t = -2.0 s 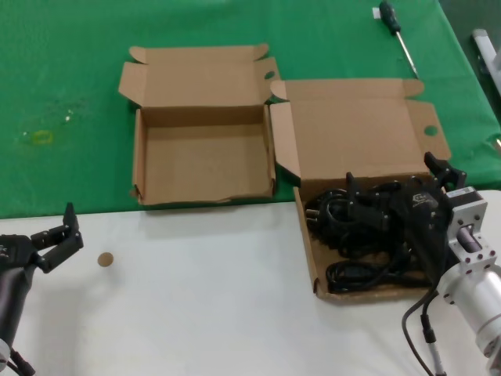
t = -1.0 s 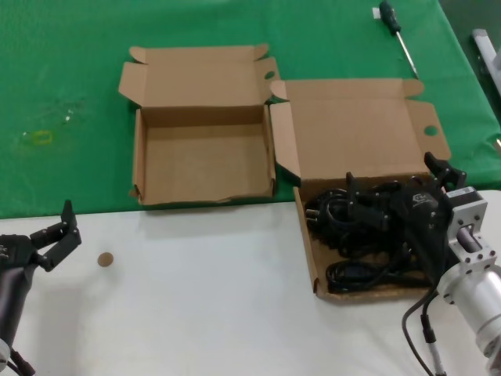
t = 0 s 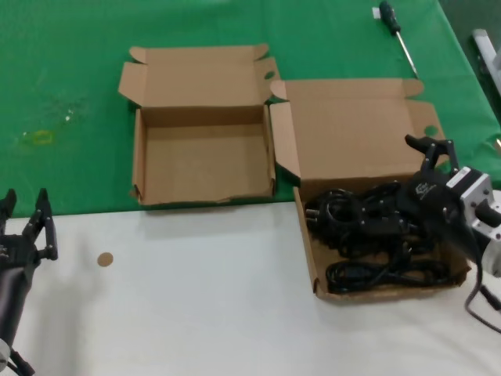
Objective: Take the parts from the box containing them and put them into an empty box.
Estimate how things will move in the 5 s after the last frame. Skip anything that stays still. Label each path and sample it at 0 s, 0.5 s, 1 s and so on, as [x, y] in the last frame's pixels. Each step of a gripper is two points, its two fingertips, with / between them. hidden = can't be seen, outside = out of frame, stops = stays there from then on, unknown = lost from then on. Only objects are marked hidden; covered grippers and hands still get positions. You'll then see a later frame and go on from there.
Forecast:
black bundled power cord: [362, 205] [362, 205] [362, 205] [362, 205] [362, 204] [363, 199] [366, 197] [344, 150] [268, 134] [239, 134] [224, 135]
robot's left gripper: [12, 198]/[47, 195] [25, 195]/[35, 194] stops
robot's right gripper: [351, 194]/[409, 141] [373, 221]/[391, 143] [385, 232]/[374, 156] [383, 233]/[368, 165] [376, 221]/[366, 172] [373, 212]/[367, 185] [375, 202]/[373, 191] [352, 156]/[351, 144] [268, 137]/[267, 125] [202, 141]/[201, 130] [205, 140]/[204, 130]

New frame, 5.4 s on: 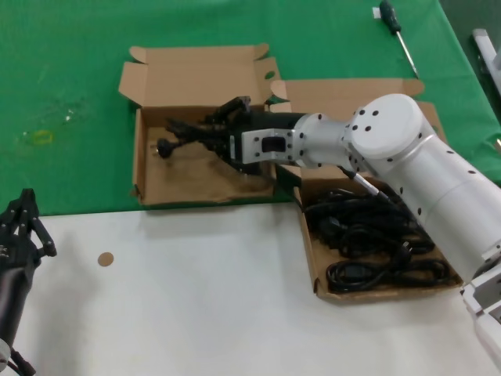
robot's left gripper: [27, 195]/[33, 194] [27, 195]/[33, 194] [27, 195]/[33, 194] [24, 195]/[36, 194] [11, 198]/[48, 195] outside/[61, 199] outside/[69, 203] stops
robot's right gripper: [205, 138]/[204, 125] [205, 142]/[203, 118] [217, 152]/[217, 99] [219, 162]/[231, 95] [230, 168]/[262, 101] [254, 169]/[304, 114] [291, 172]/[354, 131] [338, 177]/[410, 153] [353, 179]/[427, 160] stops

